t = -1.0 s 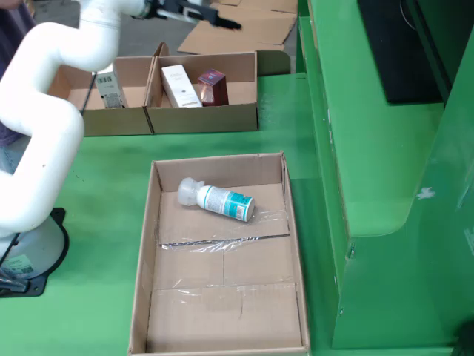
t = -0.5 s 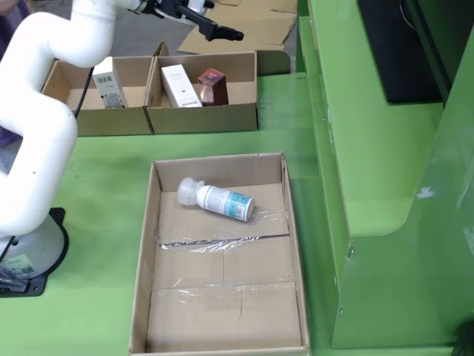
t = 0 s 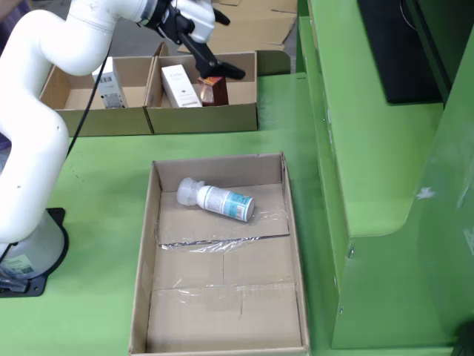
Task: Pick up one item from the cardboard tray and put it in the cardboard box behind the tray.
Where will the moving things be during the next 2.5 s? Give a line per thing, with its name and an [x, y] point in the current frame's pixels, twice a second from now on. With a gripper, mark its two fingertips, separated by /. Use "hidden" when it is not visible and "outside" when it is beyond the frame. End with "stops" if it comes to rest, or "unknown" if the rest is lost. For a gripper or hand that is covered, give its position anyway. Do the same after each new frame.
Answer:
robot's right gripper: [231, 30]/[244, 77] [232, 64]/[234, 118] [224, 110]/[214, 167] [206, 138]/[182, 204] [196, 155]/[170, 221] [189, 186]/[164, 246]

